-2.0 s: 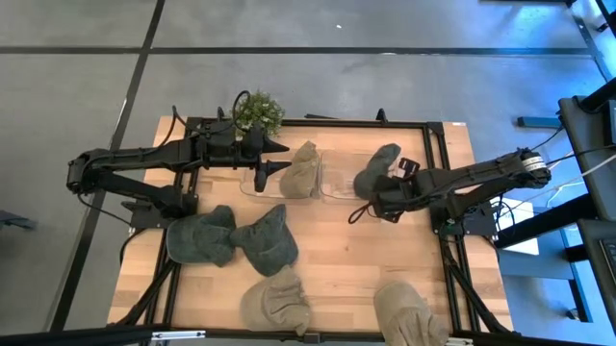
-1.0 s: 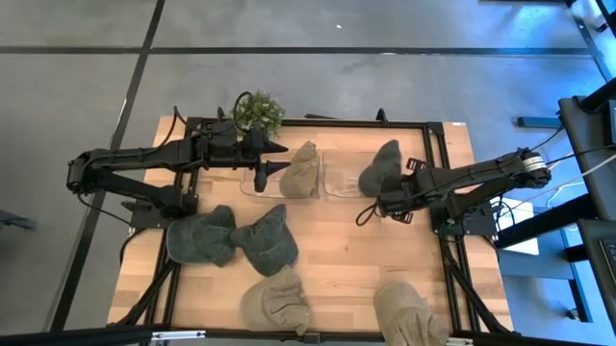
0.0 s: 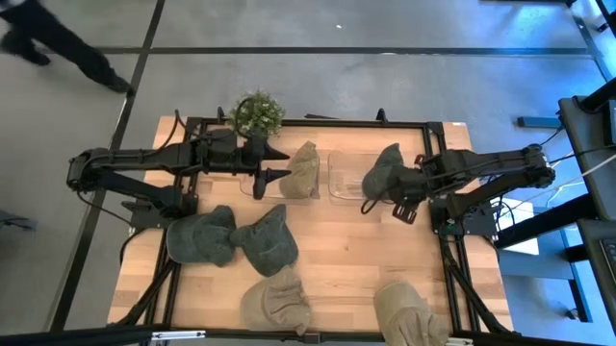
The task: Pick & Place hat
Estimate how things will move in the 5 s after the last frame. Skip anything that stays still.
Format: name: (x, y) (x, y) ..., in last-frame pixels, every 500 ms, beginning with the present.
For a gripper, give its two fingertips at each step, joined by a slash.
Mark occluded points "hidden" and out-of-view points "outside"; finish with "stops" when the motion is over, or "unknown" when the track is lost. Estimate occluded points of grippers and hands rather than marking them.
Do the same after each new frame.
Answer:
robot's left gripper: (290, 159)/(291, 172) (291, 183)/(290, 197) (299, 194)/(298, 208) (306, 211)/(306, 225) (309, 220)/(307, 234) (309, 219)/(307, 233) (309, 218)/(307, 232) stops
robot's right gripper: (398, 198)/(403, 188) (386, 253)/(386, 242) (388, 290)/(386, 281) (395, 285)/(393, 277) (395, 286)/(392, 277) (395, 288)/(391, 280) (395, 287)/(391, 280) (396, 289)/(393, 281) (397, 289)/(393, 281) (393, 287)/(390, 280) (393, 293)/(389, 286)

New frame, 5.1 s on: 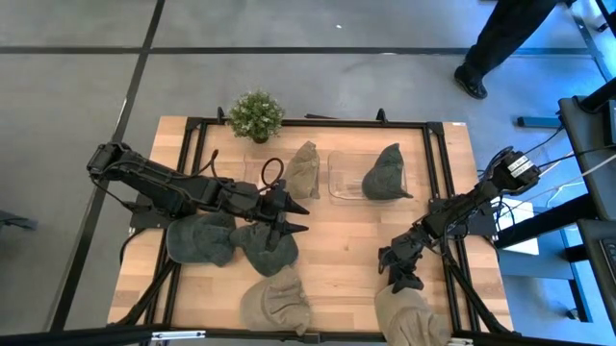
tan cap: (411, 320) (411, 321) (410, 323) (407, 324) (392, 326) (376, 292) (360, 235) (344, 177) (338, 158) (332, 152) (328, 155)
robot's left gripper: (309, 214)/(308, 228) (309, 212)/(309, 226) (310, 206)/(310, 220) (311, 204)/(310, 218) (311, 204)/(310, 218) (310, 204)/(309, 218) (300, 197)/(299, 212) (298, 191)/(299, 205) (300, 182)/(302, 196) (300, 180)/(302, 193) (298, 174)/(302, 187)
robot's right gripper: (393, 293)/(389, 285) (392, 292)/(390, 285) (393, 292)/(391, 288) (396, 293)/(395, 292) (387, 300)/(387, 300) (373, 277)/(373, 277) (374, 224)/(374, 224) (390, 171)/(391, 171) (386, 158)/(386, 157) (385, 154)/(385, 154) (381, 160)/(381, 160)

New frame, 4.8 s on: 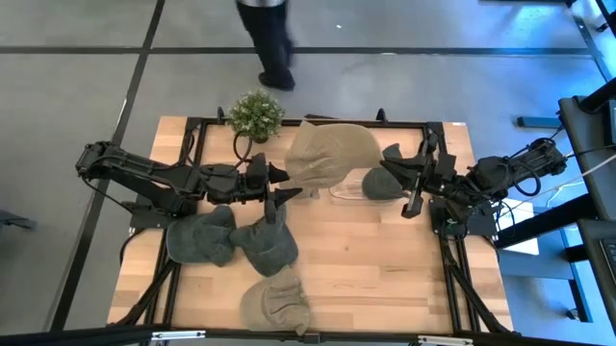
tan cap: (329, 155) (327, 155) (322, 160) (309, 175) (297, 189) (303, 220) (268, 241) (272, 246) (291, 254) (298, 262) (303, 263)
robot's left gripper: (299, 176)/(302, 189) (299, 172)/(303, 185) (299, 170)/(303, 183) (299, 169)/(302, 179) (301, 176)/(302, 178) (292, 218)/(292, 220) (262, 246)/(262, 247) (275, 257)/(274, 259) (293, 270)/(292, 271) (295, 272)/(294, 273) (299, 269)/(298, 270)
robot's right gripper: (381, 159)/(381, 159) (380, 161)/(380, 161) (378, 163)/(378, 163) (377, 163)/(377, 163) (376, 168)/(378, 162) (374, 180)/(376, 165) (361, 194)/(362, 181) (326, 216)/(325, 204) (321, 217)/(318, 205) (313, 234)/(308, 223) (314, 238)/(308, 227)

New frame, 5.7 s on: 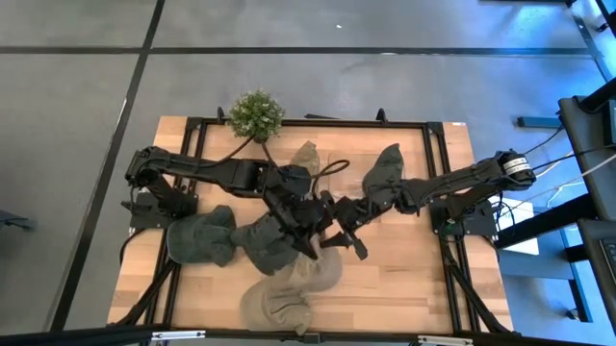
tan cap: (309, 263) (309, 266) (315, 246) (321, 221) (321, 209) (319, 204) (311, 191) (305, 183) (302, 181) (299, 187) (288, 183)
robot's left gripper: (318, 254)/(317, 256) (308, 260)/(307, 261) (306, 252)/(304, 254) (304, 199)/(304, 202) (307, 201)/(307, 204) (308, 178)/(308, 178) (313, 169)/(313, 169) (310, 165)/(310, 165) (302, 166)/(302, 166) (284, 162)/(284, 162) (275, 165)/(275, 165)
robot's right gripper: (315, 250)/(309, 239) (318, 251)/(313, 242) (320, 240)/(320, 240) (335, 207)/(335, 207) (325, 209)/(325, 209) (324, 210)/(324, 210) (311, 207)/(311, 207) (309, 206)/(309, 201) (313, 209)/(313, 189) (335, 202)/(334, 179) (340, 194)/(342, 172)

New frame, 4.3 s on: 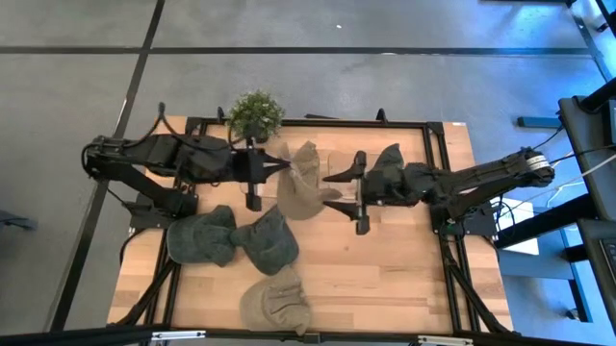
tan cap: (302, 188) (292, 184) (282, 181) (280, 180) (286, 177) (292, 174) stops
robot's left gripper: (289, 163)/(289, 163) (279, 164)/(279, 164) (267, 161)/(267, 161) (269, 157)/(269, 157) (277, 154)/(277, 154) (282, 161)/(282, 161) (289, 153)/(288, 153) (291, 146)/(289, 153) (301, 168)/(298, 178) (305, 185)/(302, 194) (302, 193)/(299, 203)
robot's right gripper: (322, 203)/(322, 181) (343, 199)/(343, 175) (338, 186)/(343, 165) (339, 178)/(346, 158) (339, 170)/(347, 151) (336, 170)/(344, 152) (336, 171)/(343, 152) (336, 171)/(343, 153) (336, 176)/(343, 158) (336, 179)/(343, 161) (335, 188)/(341, 169)

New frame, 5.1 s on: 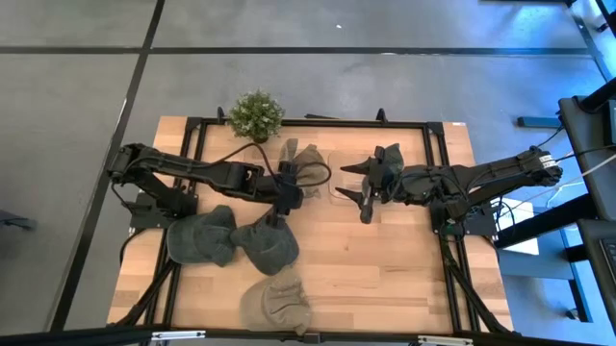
robot's left gripper: (301, 193)/(298, 203) (300, 189)/(297, 199) (300, 191)/(297, 200) (297, 193)/(296, 197) (298, 203)/(298, 203) (307, 198)/(306, 200) (307, 198)/(305, 202) (295, 176)/(295, 185) (268, 183)/(270, 191) (296, 191)/(298, 199) (293, 178)/(296, 185)

